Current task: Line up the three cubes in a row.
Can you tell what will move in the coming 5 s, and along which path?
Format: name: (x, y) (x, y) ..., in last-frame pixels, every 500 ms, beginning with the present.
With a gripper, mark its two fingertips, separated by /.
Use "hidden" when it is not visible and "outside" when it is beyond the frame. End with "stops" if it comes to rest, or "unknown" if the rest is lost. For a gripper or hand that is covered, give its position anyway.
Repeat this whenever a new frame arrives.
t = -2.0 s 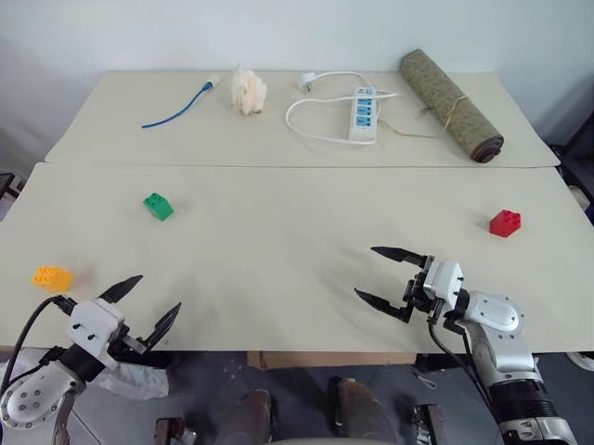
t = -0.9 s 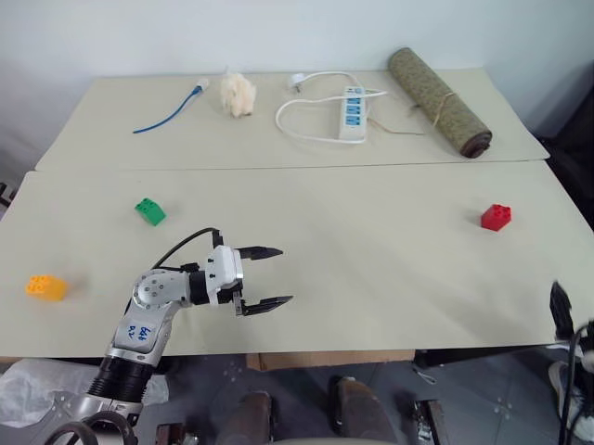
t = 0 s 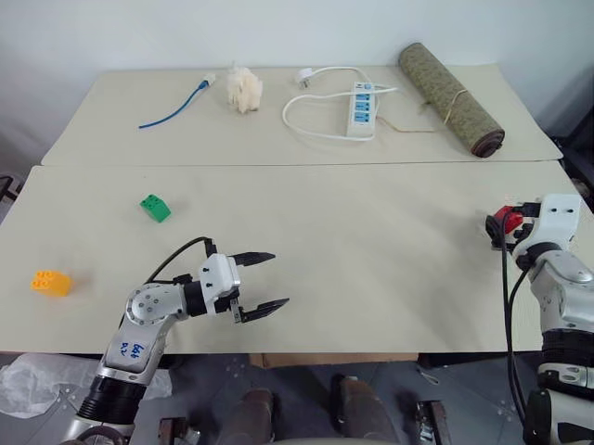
red toy brick: (507, 220) (463, 206) (327, 261) stops
green toy brick: (155, 208) (150, 210) (158, 207) (157, 207) (155, 208) (154, 207) (156, 207) (155, 207) (155, 206) (156, 207) (225, 230)
left gripper: (276, 256)/(290, 299) (264, 250)/(279, 293) (239, 267)/(260, 305) (210, 268)/(237, 301) (175, 266)/(210, 293) (100, 271)/(149, 279) (53, 272)/(109, 266) (96, 215)/(141, 221) (127, 189)/(162, 201) (149, 196)/(171, 206) (229, 219)/(239, 242)
right gripper: (506, 210)/(488, 217) (466, 200)/(449, 207) (325, 248)/(322, 271) (328, 237)/(328, 269) (332, 219)/(333, 261) (341, 204)/(334, 249) (348, 205)/(335, 249) (345, 203)/(329, 249) (344, 201)/(327, 246) (349, 200)/(329, 245) (375, 222)/(361, 268)

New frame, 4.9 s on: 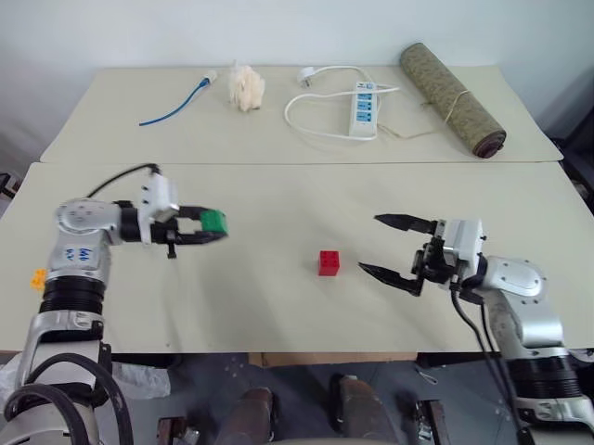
green toy brick: (213, 222) (271, 260) (285, 257) (283, 263) (281, 263) (280, 265) (279, 266) (273, 268) stops
yellow toy brick: (49, 281) (53, 279) (55, 278) (56, 277) (52, 279) hidden (48, 282) (37, 290) (92, 282) (163, 270) (216, 262)
left gripper: (217, 211)/(228, 235) (278, 248)/(281, 272) (293, 247)/(294, 269) (291, 249)/(292, 276) (258, 236)/(265, 273) (100, 261)/(138, 281) (0, 366)/(38, 357) (1, 293)/(50, 288) (69, 270)/(105, 275) (153, 258)/(171, 275) (215, 251)/(219, 275)
right gripper: (373, 217)/(357, 262) (384, 243)/(376, 288) (390, 249)/(381, 295) (386, 244)/(377, 291) (373, 242)/(366, 289) (345, 240)/(345, 292) (333, 243)/(336, 300) (328, 237)/(328, 292) (337, 233)/(335, 286) (350, 230)/(346, 280) (366, 230)/(356, 278)

